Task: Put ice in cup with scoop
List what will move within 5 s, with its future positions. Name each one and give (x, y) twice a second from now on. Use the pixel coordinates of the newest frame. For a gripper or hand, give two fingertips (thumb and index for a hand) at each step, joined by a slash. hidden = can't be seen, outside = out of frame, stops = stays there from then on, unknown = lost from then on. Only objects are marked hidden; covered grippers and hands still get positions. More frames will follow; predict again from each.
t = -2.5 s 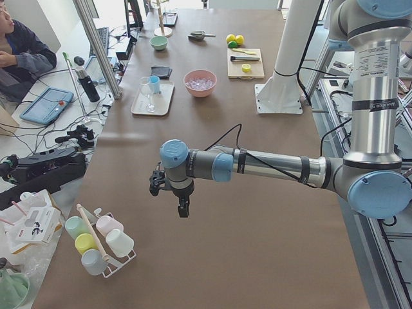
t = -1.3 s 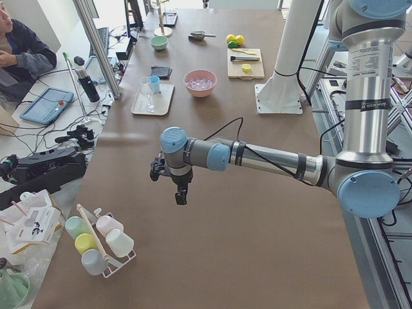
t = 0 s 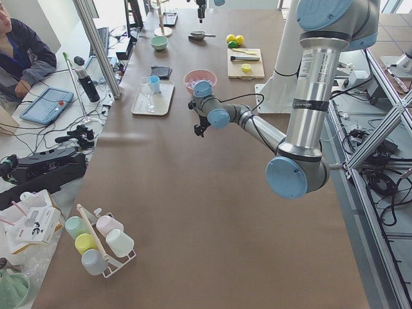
metal scoop: (200, 35) (200, 35) (200, 35) (200, 35) (199, 33) (198, 31) (193, 28) (188, 25) (192, 27) (197, 29) (198, 38)
robot's left gripper: (202, 137)/(216, 128) (207, 123)/(221, 117) (203, 112)/(217, 108) (197, 102)/(211, 100) (193, 102)/(207, 99) (192, 102)/(206, 99) (196, 101)/(210, 99) (197, 99)/(210, 97) stops
robot's right gripper: (202, 24)/(204, 19) (204, 32)/(208, 27) (203, 37)/(208, 32) (206, 40)/(210, 35) (208, 41)/(210, 38) (208, 38)/(209, 36) (206, 31)/(206, 29) (199, 28)/(198, 27) (200, 28)/(197, 27) (203, 20)/(200, 20) (199, 23)/(196, 23)

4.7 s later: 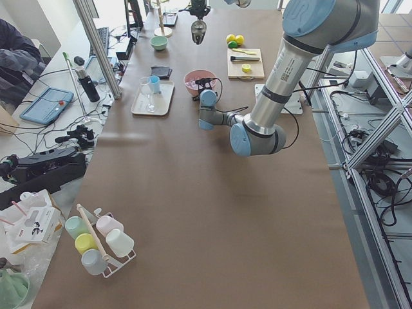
metal scoop: (199, 30) (198, 43) (197, 55) (200, 59) (202, 63) (201, 65) (199, 66) (198, 68) (197, 70) stops
robot's right gripper: (203, 20)/(200, 20) (198, 28)/(195, 28) (200, 38)/(196, 39) (203, 44)/(200, 44) (204, 45)/(201, 45) (204, 46)/(201, 46) (203, 48)/(200, 48) (201, 51)/(198, 51) (200, 56)/(197, 56) (203, 60)/(199, 60) (205, 62)/(202, 62)

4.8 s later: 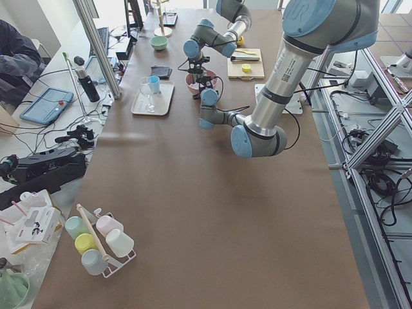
metal scoop: (198, 72) (201, 70) (200, 69) (200, 68) (198, 66) (193, 58) (184, 56) (174, 56) (163, 56) (162, 59) (162, 63)
robot's left gripper: (198, 96)/(211, 94) (198, 97)/(211, 94) (198, 97)/(211, 94) (197, 97)/(211, 95) (197, 98)/(211, 95) (197, 98)/(211, 95) (198, 98)/(212, 95) (197, 105)/(211, 101) (192, 116)/(206, 111) (184, 134)/(197, 127) (182, 147)/(194, 139)
robot's right gripper: (204, 63)/(201, 62) (206, 61)/(203, 61) (205, 66)/(202, 65) (205, 67)/(202, 65) (207, 62)/(205, 61) (204, 56)/(201, 54) (195, 48)/(193, 46) (185, 50)/(183, 49) (179, 50)/(178, 48) stops

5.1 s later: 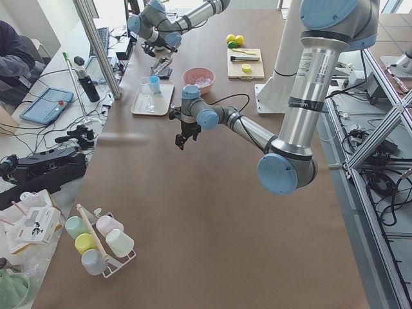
metal scoop: (162, 64) (163, 64) (164, 64) (163, 58) (161, 43) (176, 29) (187, 27) (198, 30) (199, 33) (198, 37) (198, 38)
human hand on the right: outside outside outside outside outside (12, 72)/(12, 78) (15, 75)/(14, 81) (19, 78)/(18, 84) stops
robot's left gripper: (182, 149)/(194, 141) (179, 169)/(189, 156) (179, 188)/(186, 171) (179, 202)/(183, 182) (181, 213)/(183, 191) (183, 218)/(183, 196) (187, 223)/(185, 200) (189, 225)/(187, 202) stops
robot's right gripper: (178, 52)/(176, 50) (179, 51)/(177, 50) (179, 50)/(177, 49) (176, 48)/(174, 47) (177, 33)/(175, 32) (190, 24)/(189, 23) (206, 25)/(205, 24) (214, 31)/(214, 30) (212, 38)/(212, 36) (210, 40)/(210, 38) (207, 40)/(206, 35)

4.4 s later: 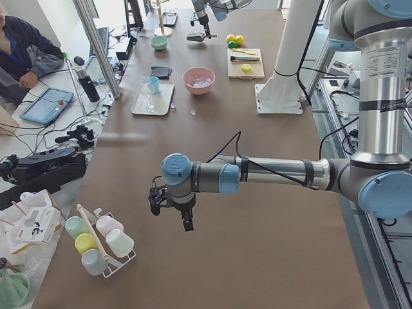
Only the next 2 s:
robot's right gripper: (210, 40)/(210, 38) (207, 41)/(207, 35) (197, 24)/(197, 18) (195, 3)/outside (202, 1)/outside

